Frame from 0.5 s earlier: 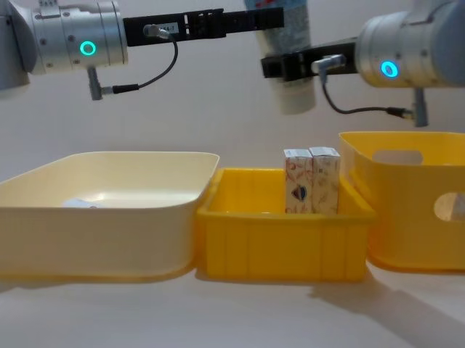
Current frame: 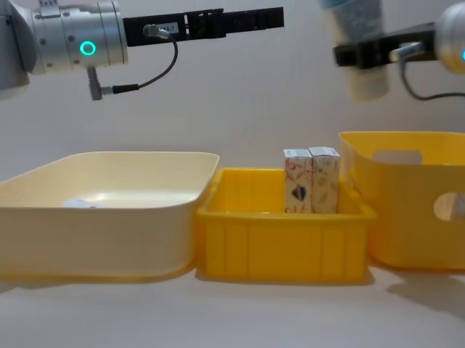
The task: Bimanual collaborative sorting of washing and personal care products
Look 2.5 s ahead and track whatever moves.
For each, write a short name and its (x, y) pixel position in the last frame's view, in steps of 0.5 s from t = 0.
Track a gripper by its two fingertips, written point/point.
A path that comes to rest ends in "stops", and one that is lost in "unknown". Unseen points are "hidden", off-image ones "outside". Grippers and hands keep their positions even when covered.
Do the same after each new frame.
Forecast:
blue and white tube: (359, 38) (434, 17) (445, 20) (427, 36) (407, 72) (384, 163)
right gripper: (335, 57)/(358, 56) (408, 5)/(431, 4) (421, 9)/(446, 1) (410, 45)/(434, 41) (397, 83)/(423, 80) (380, 120)/(421, 111)

